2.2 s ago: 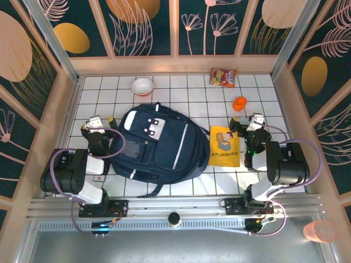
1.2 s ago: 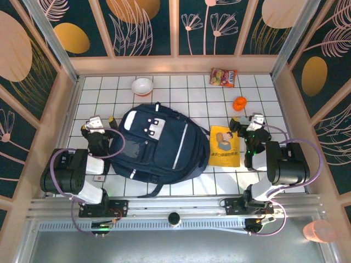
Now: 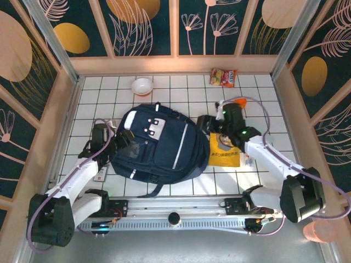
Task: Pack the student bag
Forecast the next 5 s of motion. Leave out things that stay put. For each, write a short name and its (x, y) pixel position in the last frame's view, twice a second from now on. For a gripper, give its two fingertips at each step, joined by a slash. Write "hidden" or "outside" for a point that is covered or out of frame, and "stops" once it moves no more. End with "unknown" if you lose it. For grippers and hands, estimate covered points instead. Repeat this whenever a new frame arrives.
navy blue backpack: (160, 144) (159, 141) (157, 140) (157, 141) (163, 142) (173, 141) (176, 140) (176, 140) (176, 140) (175, 139) (172, 135)
yellow book: (224, 146) (225, 147) (225, 147) (225, 147) (225, 147) (229, 148) stops
robot's left gripper: (126, 139)/(132, 136) (130, 133)/(135, 130) (135, 120)/(140, 118) (127, 126)/(134, 122) (132, 141)/(136, 139) (152, 125)/(156, 124) (144, 116)/(153, 118) (179, 155)/(180, 166) (186, 152)/(187, 165) (186, 151)/(188, 165) (181, 143)/(181, 143)
robot's right gripper: (199, 120)/(210, 122) (188, 142)/(198, 145) (175, 156)/(184, 159) (188, 128)/(198, 132) (190, 139)/(198, 142) (197, 152)/(204, 156) (208, 135)/(217, 141) (211, 133)/(220, 138) (211, 133)/(221, 139) (211, 134)/(221, 140) (213, 132)/(224, 137)

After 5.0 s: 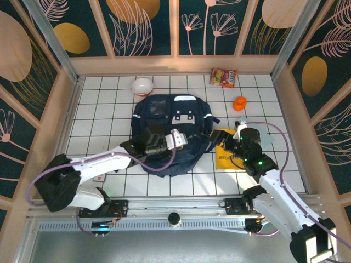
navy blue backpack: (172, 135) (166, 133) (163, 132) (162, 132) (162, 132) stops
robot's left gripper: (181, 143)/(181, 143) (172, 130)/(172, 131) (169, 127)/(169, 127) (168, 126)/(168, 126) (168, 123)/(168, 124) (167, 122)/(167, 123) (166, 122)/(166, 122) (163, 117)/(163, 117) (163, 116)/(163, 116) (163, 120)/(163, 120) (164, 122)/(164, 122)
robot's right gripper: (213, 132)/(224, 137) (215, 126)/(229, 125) (212, 132)/(226, 130) (207, 142)/(219, 138) (206, 146)/(217, 142) (200, 141)/(211, 136) (198, 136)/(200, 135) (200, 136)/(200, 136) (200, 137)/(202, 135) (198, 144)/(205, 139) (195, 142)/(200, 137)

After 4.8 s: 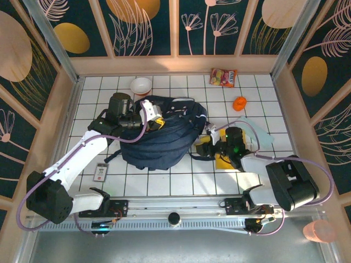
navy blue backpack: (160, 131) (160, 131) (160, 129) (160, 127) (162, 126) (164, 125) stops
robot's left gripper: (164, 122)/(164, 122) (164, 121)/(164, 121) (161, 116)/(161, 116) (166, 113)/(166, 113) (170, 113)/(170, 113) (172, 115)/(173, 115) (173, 114)/(173, 114) (173, 114)/(173, 114) (170, 112)/(171, 112) (175, 114)/(175, 114) (176, 114)/(176, 114)
robot's right gripper: (195, 144)/(201, 139) (196, 139)/(198, 138) (197, 139)/(198, 138) (191, 140)/(191, 139) (187, 142)/(187, 142) (187, 144)/(187, 143) (186, 145)/(188, 143) (187, 144)/(187, 144) (185, 142)/(185, 142) (174, 148)/(174, 148) (167, 148)/(171, 147)

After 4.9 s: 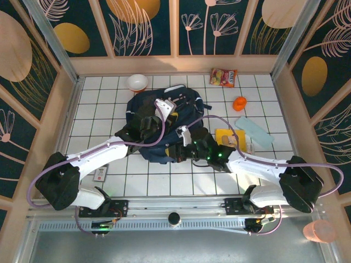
robot's left gripper: (176, 114)/(176, 114) (175, 114)/(175, 114) (176, 116)/(176, 116) (175, 116)/(175, 116) (175, 118)/(176, 119) (156, 120)/(161, 122) (154, 146)/(159, 147) (153, 149)/(159, 150) (155, 146)/(155, 146) (155, 148)/(155, 148) (152, 142)/(152, 142)
robot's right gripper: (167, 149)/(168, 149) (186, 134)/(194, 138) (179, 130)/(185, 135) (182, 128)/(188, 134) (180, 129)/(181, 129) (176, 123)/(176, 123) (173, 121)/(173, 121) (170, 123)/(171, 123) (168, 122)/(168, 122) (169, 125)/(170, 125) (175, 123)/(175, 123)

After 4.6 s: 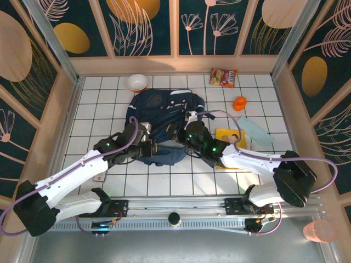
navy blue backpack: (165, 126) (168, 125) (171, 123) (174, 122) (178, 121) (179, 120) (179, 119) (179, 122) (180, 126) (180, 130) (169, 126)
robot's left gripper: (153, 148)/(153, 148) (151, 142)/(151, 142) (163, 145)/(163, 145) (159, 141)/(159, 141) (162, 139)/(162, 139) (169, 137)/(169, 137) (170, 141)/(170, 141) (160, 138)/(160, 138) (143, 121)/(143, 121) (137, 117)/(142, 118) (113, 108)/(129, 106)
robot's right gripper: (170, 126)/(170, 126) (176, 122)/(176, 122) (173, 121)/(177, 125) (176, 123)/(177, 123) (183, 121)/(183, 121) (178, 116)/(182, 118) (177, 124)/(178, 124) (184, 122)/(184, 122) (190, 109)/(190, 109) (189, 107)/(189, 108) (166, 109)/(167, 109)

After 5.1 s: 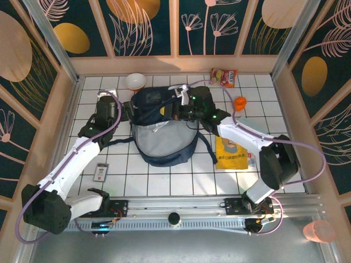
navy blue backpack: (166, 125) (165, 123) (164, 121) (162, 119) (156, 119) stops
white and orange bowl: (135, 82) (134, 81) (132, 80) (131, 79) stops
yellow book: (231, 149) (231, 149) (231, 149) (231, 149) (231, 149) (231, 149) (228, 148) (227, 146) (227, 145) (228, 143) (229, 142)
robot's left gripper: (112, 107)/(128, 104) (124, 98)/(137, 96) (159, 115)/(169, 114) (185, 126)/(195, 129) (173, 126)/(183, 128) (202, 134)/(211, 132) (208, 145)/(216, 142) (211, 152)/(219, 149) (212, 150)/(220, 146) (214, 148)/(221, 144) (218, 140)/(225, 137)
robot's right gripper: (162, 110)/(162, 110) (161, 118)/(169, 120) (185, 126)/(195, 129) (235, 129)/(243, 137) (248, 138)/(255, 147) (242, 143)/(249, 151) (241, 146)/(245, 149) (239, 144)/(242, 147) stops

